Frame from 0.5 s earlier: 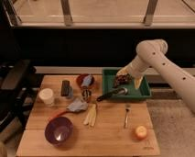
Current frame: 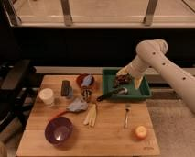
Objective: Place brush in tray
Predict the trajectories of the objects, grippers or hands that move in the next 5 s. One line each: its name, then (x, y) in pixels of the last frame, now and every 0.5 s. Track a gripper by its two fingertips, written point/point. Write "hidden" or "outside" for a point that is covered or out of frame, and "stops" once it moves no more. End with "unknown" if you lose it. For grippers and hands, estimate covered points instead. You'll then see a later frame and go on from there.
black-handled brush: (112, 94) (112, 94) (112, 94) (112, 94) (112, 94) (112, 94) (112, 94) (112, 94) (112, 93) (114, 89) (121, 78)
robot's right gripper: (136, 88)/(119, 75) (136, 88)/(119, 75) (136, 88)/(119, 75) (136, 88)/(119, 75) (131, 89)/(113, 77) (124, 94)/(107, 83) (121, 95)/(105, 84) (120, 98)/(105, 87) (114, 97)/(108, 93) (113, 93)/(112, 92) (121, 80)/(120, 80)

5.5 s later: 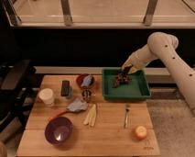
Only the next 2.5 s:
black-handled brush: (129, 68) (125, 72) (122, 79) (120, 86) (119, 89) (121, 100)
robot's right gripper: (126, 70)/(125, 69) (123, 73)/(122, 72) (121, 82)/(119, 81) (123, 92)/(112, 85) (126, 96)/(109, 86) (126, 96)/(109, 86)

